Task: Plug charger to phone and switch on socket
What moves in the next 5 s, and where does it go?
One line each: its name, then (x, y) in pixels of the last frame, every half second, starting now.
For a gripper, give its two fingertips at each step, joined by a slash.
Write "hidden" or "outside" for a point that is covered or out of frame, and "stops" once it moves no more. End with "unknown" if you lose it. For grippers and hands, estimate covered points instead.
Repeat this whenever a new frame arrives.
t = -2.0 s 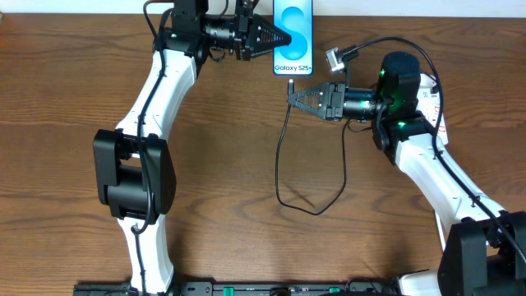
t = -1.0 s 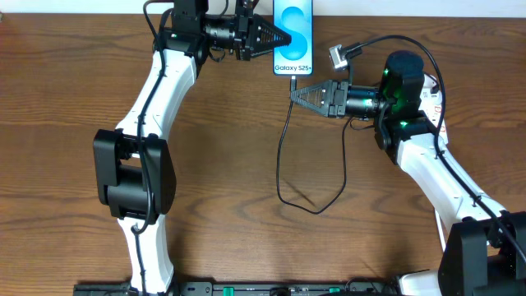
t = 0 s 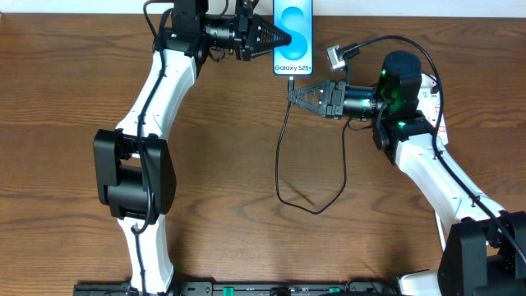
blue-screen Galaxy phone: (293, 36) (293, 36) (293, 36) (293, 36) (293, 36) (293, 36) (294, 36) (295, 37) (285, 43) (273, 70) (283, 104)
black charger cable plug: (291, 87) (292, 86) (292, 86) (293, 86) (293, 86) (293, 86) (294, 85) (295, 84) (288, 88) (279, 111) (286, 142)
left gripper: (291, 39)/(288, 42) (291, 39)/(288, 42) (291, 39)/(288, 42) (291, 39)/(288, 42) (291, 39)/(288, 42) (291, 39)/(288, 42) (291, 39)/(289, 42) (293, 40)/(291, 43) (284, 47)/(281, 50) (272, 74)/(270, 77) (283, 107)/(279, 110)
right gripper: (288, 95)/(290, 99) (289, 95)/(291, 98) (290, 95)/(292, 98) (290, 95)/(292, 98) (290, 94)/(292, 98) (290, 94)/(292, 97) (292, 93)/(293, 96) (294, 90)/(295, 93) (293, 94)/(299, 101) (296, 106)/(304, 116) (302, 111)/(305, 115)

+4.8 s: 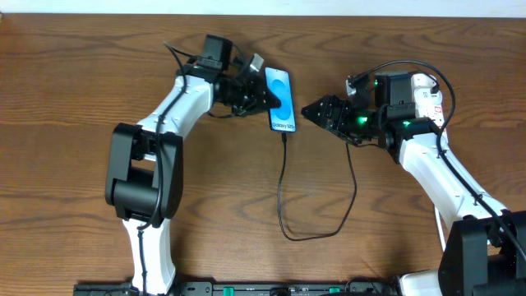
blue-screen Galaxy phone: (280, 99) (286, 111) (288, 119) (287, 123) (284, 124) stops
black charger cable plug: (284, 137) (288, 148) (288, 154) (287, 158) stops
left gripper: (280, 103)/(277, 106) (286, 114)/(283, 117) (288, 121)/(285, 124) (289, 125)/(283, 129) (289, 122)/(277, 128) (275, 111)/(262, 122) (223, 72)/(225, 98) (210, 56)/(214, 86) stops
right gripper: (302, 111)/(305, 114) (302, 112)/(305, 116) (302, 113)/(305, 116) (302, 113)/(305, 116) (303, 117)/(307, 120) (316, 123)/(320, 125) (375, 119)/(378, 122) (444, 106)/(447, 109) (459, 107)/(461, 110) (439, 106)/(440, 109) (437, 102)/(438, 105)

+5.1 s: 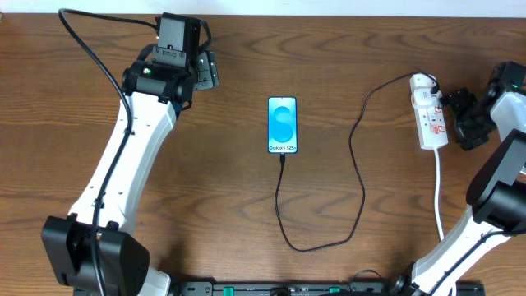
right gripper: (436, 101)/(438, 104) (436, 104)/(438, 107) (436, 104)/(437, 107) (434, 104)/(436, 108) (438, 104)/(440, 108) (437, 104)/(439, 107) (436, 104)/(437, 107) (436, 104)/(437, 107) (436, 104)/(437, 108) (434, 105)/(436, 108) (444, 113)/(445, 116)

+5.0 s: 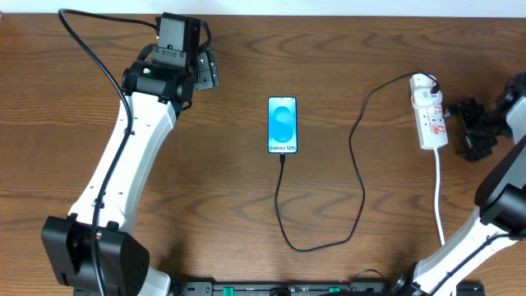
right gripper: (444, 113)/(445, 116) (440, 109)/(441, 112) (438, 106)/(439, 109) (437, 104)/(439, 107) (436, 103)/(438, 106) (436, 102)/(438, 105) (434, 105)/(436, 108) (432, 111)/(434, 114) (433, 116)/(435, 119) (432, 128)/(434, 132) (407, 166)/(409, 169)

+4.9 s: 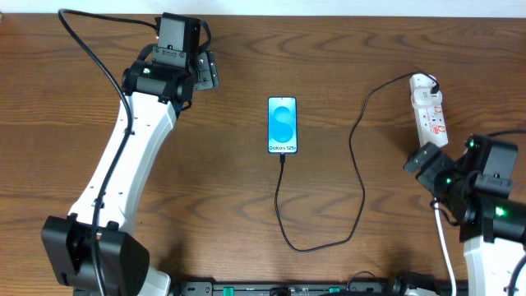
right gripper: (407, 165)/(409, 169) (406, 169)/(408, 173) (404, 171)/(405, 177) (396, 168)/(400, 177) (378, 171)/(403, 169) (360, 176)/(410, 160) (360, 173)/(409, 160) (363, 172)/(413, 163) (366, 170)/(415, 164) stops

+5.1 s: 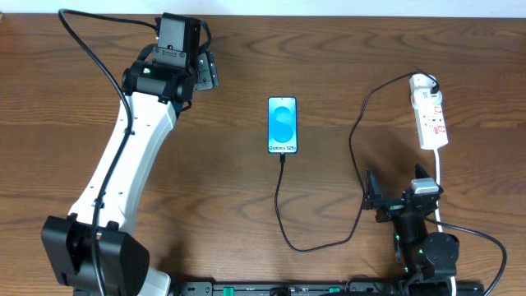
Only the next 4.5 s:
left gripper: (210, 56)/(214, 86) (210, 56)/(214, 86) (210, 62)/(212, 91) (197, 96)/(176, 107) (188, 123)/(153, 123) (186, 139)/(151, 139) (184, 156)/(148, 156) (180, 164)/(143, 166) (173, 163)/(134, 167) (172, 164)/(133, 167)

